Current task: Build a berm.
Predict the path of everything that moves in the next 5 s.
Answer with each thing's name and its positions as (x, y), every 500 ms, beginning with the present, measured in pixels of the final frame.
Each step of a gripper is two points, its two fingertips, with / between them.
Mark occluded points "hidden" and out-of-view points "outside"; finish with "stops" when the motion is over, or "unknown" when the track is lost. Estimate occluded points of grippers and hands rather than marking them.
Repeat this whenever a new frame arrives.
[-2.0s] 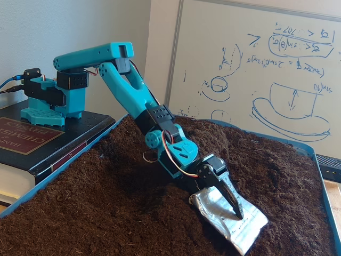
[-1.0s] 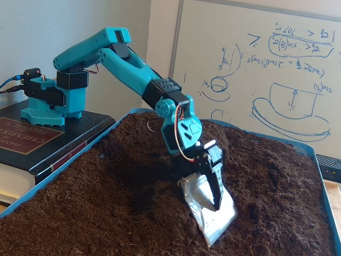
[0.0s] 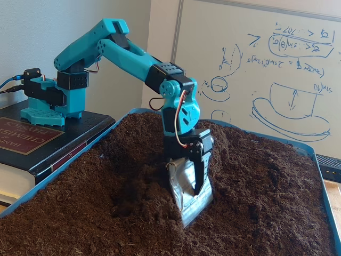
silver metal scoop: (190, 190) (237, 175) (243, 182) (250, 188) (246, 189) (235, 185) (219, 177) (217, 165) (239, 163) (261, 161) (252, 167)
black robot gripper: (196, 195)/(192, 195) (245, 177)/(241, 179) (252, 182)/(248, 184) (259, 188)/(255, 190) (254, 188)/(250, 190) (242, 185)/(238, 187) (226, 179)/(222, 179) (222, 168)/(218, 168) (245, 163)/(241, 165) (267, 159)/(263, 162) (259, 166)/(256, 169)

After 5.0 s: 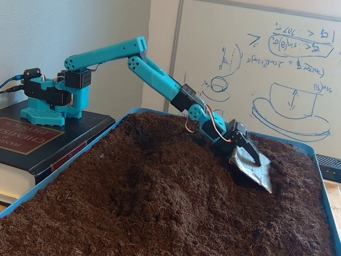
silver metal scoop: (252, 167) (231, 161) (221, 147) (217, 122) (195, 124) (168, 133) (142, 141) (152, 140) (159, 134) (173, 118) (183, 103)
black robot gripper: (259, 166)/(256, 169) (237, 163)/(233, 164) (227, 151)/(222, 151) (223, 126)/(219, 127) (200, 129)/(196, 129) (173, 138)/(168, 137) (145, 148)/(140, 146) (156, 146)/(150, 144) (163, 141)/(158, 140) (177, 127)/(173, 126) (188, 107)/(183, 107)

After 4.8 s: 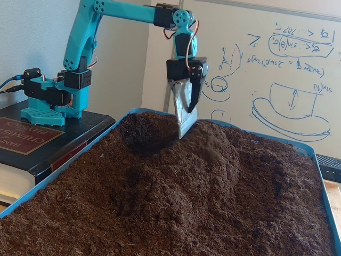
silver metal scoop: (184, 108) (181, 94) (136, 115) (121, 151) (130, 159) (146, 148) (161, 130) (175, 105) (138, 115) (115, 130) (112, 151)
black robot gripper: (189, 113)/(185, 113) (186, 99)/(181, 99) (141, 120)/(136, 119) (127, 156)/(121, 154) (138, 165)/(130, 162) (153, 155)/(146, 154) (168, 138)/(163, 137) (183, 112)/(178, 113) (144, 121)/(140, 121) (120, 136)/(115, 134) (118, 158)/(113, 156)

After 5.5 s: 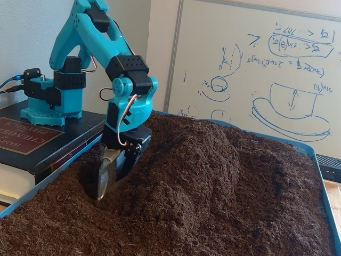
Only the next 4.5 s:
silver metal scoop: (110, 172) (124, 170) (143, 155) (169, 121) (166, 81) (125, 98) (112, 117) (110, 126) stops
black robot gripper: (117, 180)/(110, 178) (130, 179)/(125, 177) (149, 165)/(144, 164) (176, 130)/(172, 130) (174, 88)/(169, 89) (130, 103)/(126, 103) (117, 121)/(113, 122) (116, 130)/(111, 131) stops

